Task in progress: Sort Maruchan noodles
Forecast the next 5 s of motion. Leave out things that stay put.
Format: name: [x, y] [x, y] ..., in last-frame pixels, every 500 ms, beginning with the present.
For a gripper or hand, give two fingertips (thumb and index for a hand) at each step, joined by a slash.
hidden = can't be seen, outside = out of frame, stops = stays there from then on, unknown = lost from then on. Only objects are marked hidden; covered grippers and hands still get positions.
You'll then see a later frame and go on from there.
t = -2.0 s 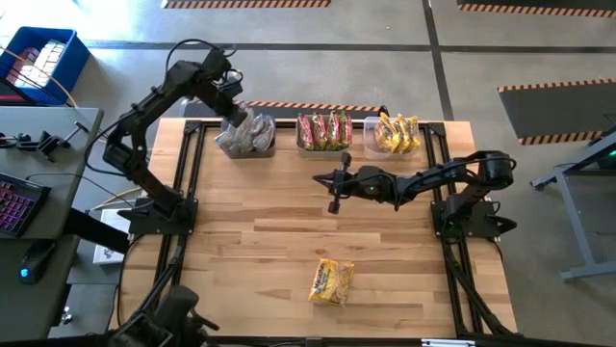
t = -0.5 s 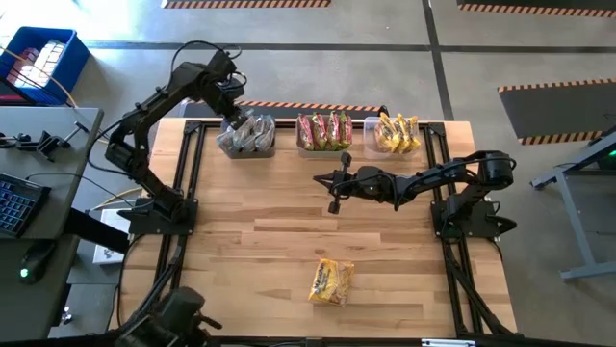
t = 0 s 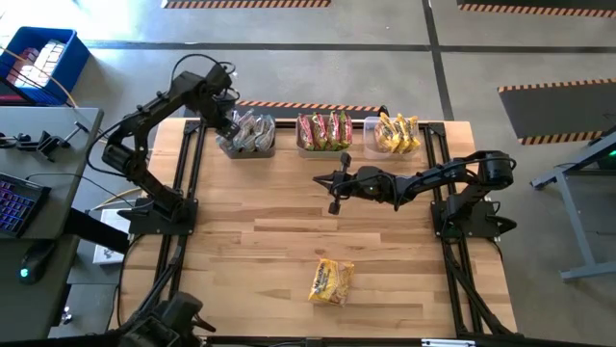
robot's left gripper: [220, 129]/[226, 134] [223, 134]/[229, 139] [227, 137]/[227, 138] [226, 129]/[226, 129] [226, 132]/[226, 132] [227, 133]/[227, 133] [230, 127]/[230, 127] [230, 125]/[230, 125] [228, 128]/[232, 131] [232, 137]/[232, 138] [238, 123]/[242, 126]

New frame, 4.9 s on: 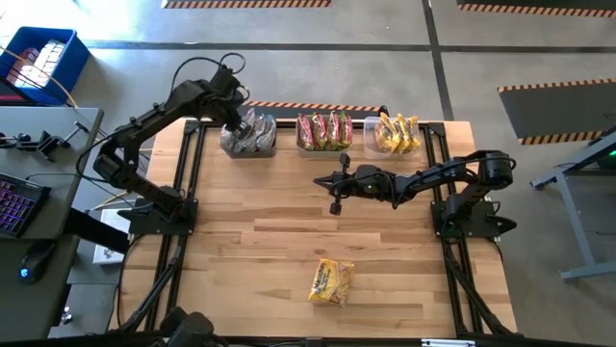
robot's left gripper: [234, 123]/[236, 125] [241, 131]/[246, 135] [243, 127]/[243, 127] [246, 134]/[246, 134] [235, 123]/[238, 126] [234, 152]/[234, 152] [237, 146]/[237, 146] [239, 147]/[239, 147] [238, 133]/[238, 133] [238, 142]/[238, 142] [233, 137]/[233, 137]

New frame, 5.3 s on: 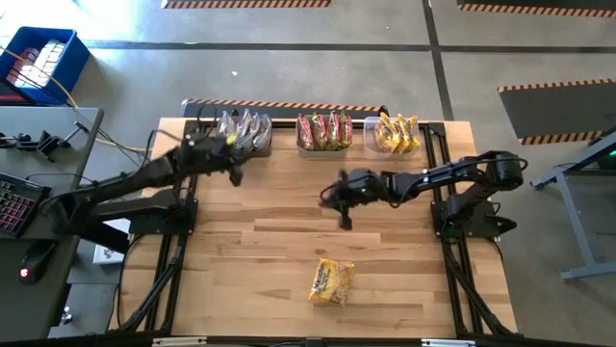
yellow noodle packet: [331, 281] [331, 281] [331, 281] [331, 281] [330, 272] [327, 240] [322, 236] [317, 239] [314, 242] [314, 248] [316, 249]
robot's left gripper: [250, 156]/[250, 156] [266, 179]/[266, 179] [269, 185]/[269, 185] [270, 183]/[270, 183] [270, 184]/[270, 184] [270, 185]/[270, 185] [271, 188]/[271, 189] [287, 195]/[288, 200] [305, 216]/[304, 223] [309, 227]/[307, 233] [310, 229]/[310, 229]
robot's right gripper: [318, 203]/[318, 203] [334, 254]/[333, 248] [325, 267]/[326, 258] [321, 266]/[322, 260] [320, 256]/[320, 256] [335, 220]/[335, 220] [338, 235]/[338, 235] [333, 235]/[335, 233] [330, 232]/[335, 226] [329, 229]/[335, 224] [329, 235]/[333, 228]

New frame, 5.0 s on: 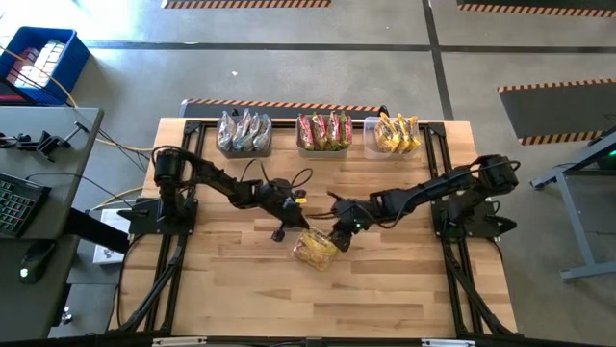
yellow noodle packet: [316, 249] [317, 244] [317, 240] [316, 238] [315, 232] [313, 226] [330, 199] [352, 168] [374, 136] stops
robot's left gripper: [310, 229]/[310, 229] [311, 223]/[311, 223] [311, 220]/[311, 220] [312, 219]/[312, 219] [312, 217]/[312, 217] [299, 196]/[298, 199] [277, 190]/[277, 190] stops
robot's right gripper: [329, 235]/[333, 228] [324, 229]/[326, 224] [321, 234]/[324, 226] [318, 239]/[321, 233] [318, 237]/[319, 234] [316, 230]/[316, 228] [330, 168]/[332, 166] [378, 120]/[382, 119] [378, 124]/[382, 124] [374, 126]/[378, 126] [369, 130]/[379, 129]

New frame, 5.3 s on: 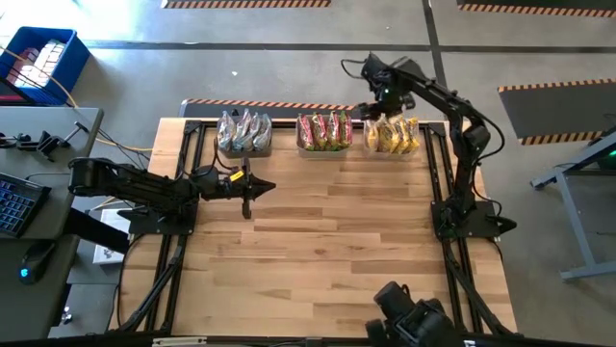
robot's left gripper: [276, 186]/[276, 186] [275, 182]/[275, 182] [274, 182]/[274, 182] [273, 180]/[273, 180] [273, 180]/[273, 181] [261, 177]/[261, 177] [255, 173]/[255, 173] [243, 162]/[243, 162] [234, 157]/[234, 157] [231, 152]/[231, 153] [232, 152]/[232, 153]
robot's right gripper: [374, 123]/[384, 121] [358, 118]/[359, 118] [356, 136]/[356, 136] [360, 143]/[361, 142] [359, 151]/[360, 151] [372, 162]/[372, 162] [376, 163]/[377, 163] [379, 162]/[379, 162] [388, 163]/[388, 163] [393, 167]/[394, 167] [392, 169]/[392, 168]

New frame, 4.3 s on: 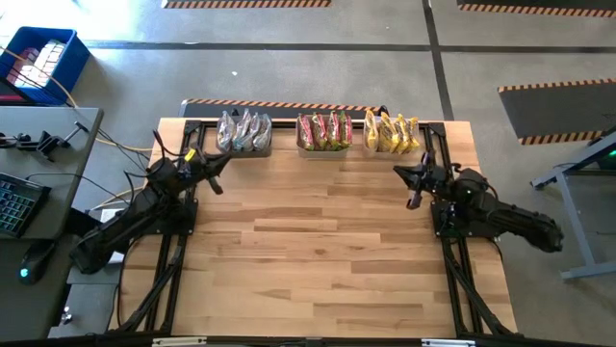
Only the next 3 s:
human hand: outside outside outside outside [1, 310]/[21, 288] [6, 289]/[25, 269] [13, 263]/[29, 246]

